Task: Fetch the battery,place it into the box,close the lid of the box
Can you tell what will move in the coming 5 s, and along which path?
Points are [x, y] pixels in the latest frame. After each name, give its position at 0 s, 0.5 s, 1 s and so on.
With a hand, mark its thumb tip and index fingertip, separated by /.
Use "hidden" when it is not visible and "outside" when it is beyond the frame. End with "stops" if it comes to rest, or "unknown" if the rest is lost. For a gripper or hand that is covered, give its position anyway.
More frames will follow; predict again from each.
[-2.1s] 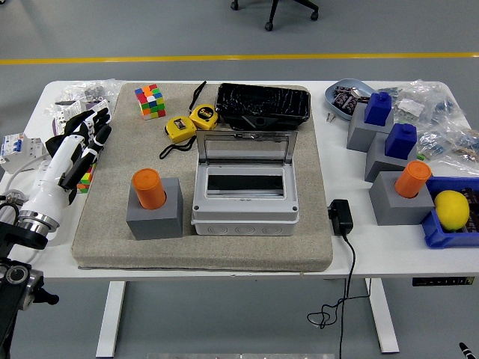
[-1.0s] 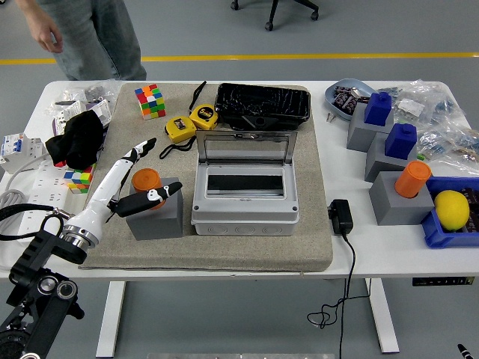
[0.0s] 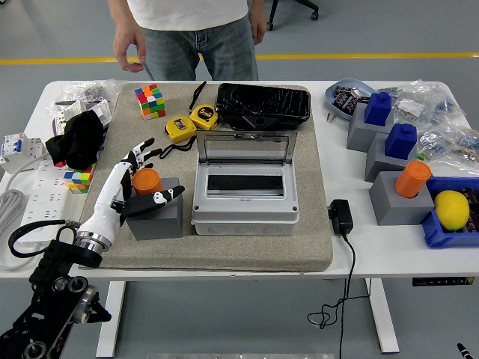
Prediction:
orange cylindrical battery: [149, 189] [150, 189] [153, 188] [153, 189] [149, 190] [153, 174] [202, 172] [246, 177] [245, 167] [232, 161] [239, 173]
Rubik's cube: [150, 102] [158, 99] [161, 94] stops
left robot hand: [183, 188]/[153, 139] [188, 184]/[164, 144] [191, 186]/[172, 151] [192, 188]/[175, 166] [190, 186]/[166, 181] [197, 170]/[171, 164] [252, 177]/[224, 154] [298, 189]/[273, 156] [295, 176]/[272, 148] [281, 167]/[257, 145] [288, 180]/[265, 157]
human hand on the left: [143, 61]/[141, 69] [165, 85]/[153, 96] [172, 84]/[157, 100] [169, 80]/[147, 91] [169, 82]/[146, 91] [171, 86]/[155, 96] [172, 87]/[161, 98] stops
human hand on the right: [253, 38]/[255, 43] [293, 68]/[294, 73] [294, 69]/[296, 75] [284, 62]/[288, 72] [264, 66]/[265, 78] [262, 72]/[266, 85] [250, 88]/[252, 106] [240, 109]/[240, 132] [241, 121]/[242, 143] [242, 123]/[245, 148] [241, 123]/[242, 148]

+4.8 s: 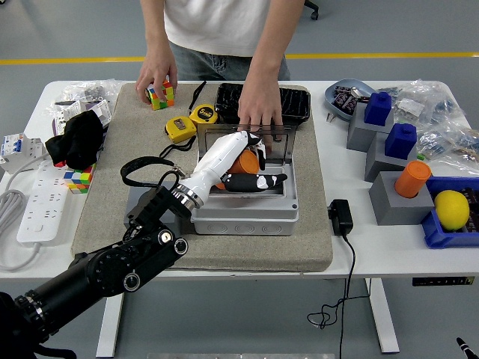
orange cylindrical battery: [238, 170] [242, 178] [240, 182] [245, 185] [258, 186] [257, 187] [265, 187] [274, 185] [281, 186] stops
transparent box lid: [246, 144] [246, 146] [246, 147] [246, 147] [246, 145] [246, 145] [246, 145] [247, 147] [254, 159] [252, 161] [252, 182]
left robot hand: [287, 177]/[263, 155] [291, 188]/[268, 160] [290, 194]/[269, 162] [295, 203]/[273, 163] [312, 197]/[300, 168] [353, 187]/[350, 137] [308, 112]/[297, 68] [276, 150]/[262, 106] [289, 189]/[278, 142] [295, 203]/[290, 153] [296, 238]/[293, 186]
human hand on the right: [241, 123]/[242, 148] [241, 122]/[241, 147] [241, 122]/[239, 146] [241, 122]/[240, 147] [241, 123]/[239, 148] [241, 123]/[239, 150] [242, 123]/[239, 153] [244, 120]/[244, 142] [251, 118]/[253, 146] [245, 118]/[246, 146] [244, 118]/[245, 154]

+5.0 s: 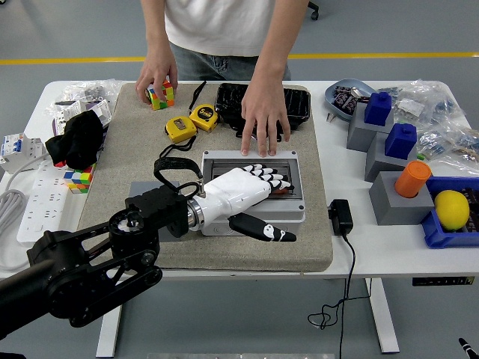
left robot hand: [296, 238]/[293, 186] [255, 144]/[260, 111] [144, 43]/[169, 40] [7, 49]/[65, 53] [20, 64]/[58, 68] [25, 78]/[48, 84] [37, 79]/[56, 99] [40, 81]/[59, 100] [42, 82]/[61, 97] [46, 83]/[63, 97] [52, 86]/[69, 100]
right robot hand: [456, 358]/[460, 339] [454, 358]/[458, 341] [451, 358]/[454, 343] [449, 358]/[452, 343] [449, 358]/[452, 344] [449, 358]/[453, 347] outside outside outside outside outside
human hand on the left: [175, 88]/[163, 99] [167, 70]/[148, 78] [119, 37]/[112, 41] [135, 30]/[156, 37] outside outside outside outside outside outside outside

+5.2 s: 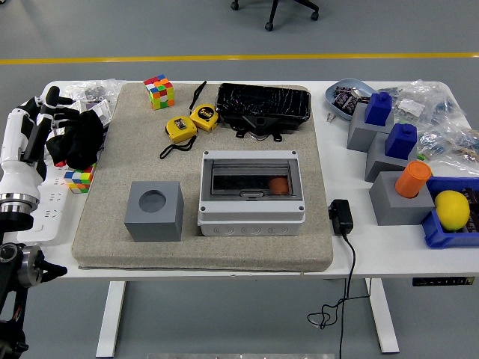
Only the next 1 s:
left robot hand: [55, 87]/[72, 101] [54, 80]/[72, 83] [91, 96]/[58, 64]

